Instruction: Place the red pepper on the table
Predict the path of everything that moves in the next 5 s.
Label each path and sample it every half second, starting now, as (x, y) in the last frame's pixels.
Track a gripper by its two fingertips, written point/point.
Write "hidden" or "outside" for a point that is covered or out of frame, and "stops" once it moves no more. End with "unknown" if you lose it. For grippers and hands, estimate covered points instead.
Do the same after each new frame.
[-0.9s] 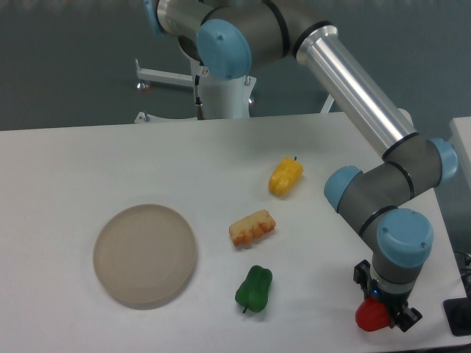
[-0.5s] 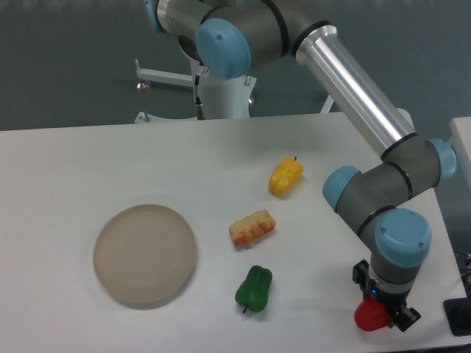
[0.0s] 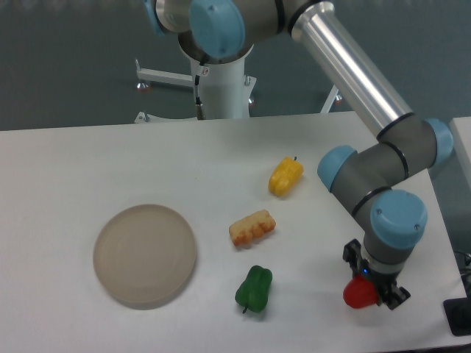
red pepper: (361, 293) (353, 246) (344, 217) (334, 211) (332, 213) (330, 216) (328, 219) stops
gripper: (377, 297)/(361, 279) (365, 246)/(350, 230) (352, 216)/(339, 200) (345, 218)/(334, 203) (345, 225)/(333, 210) (341, 226)/(329, 211) (340, 227)/(328, 211) (340, 228)/(327, 210) (341, 229)/(325, 208) (349, 230)/(326, 202) (365, 230)/(340, 201)

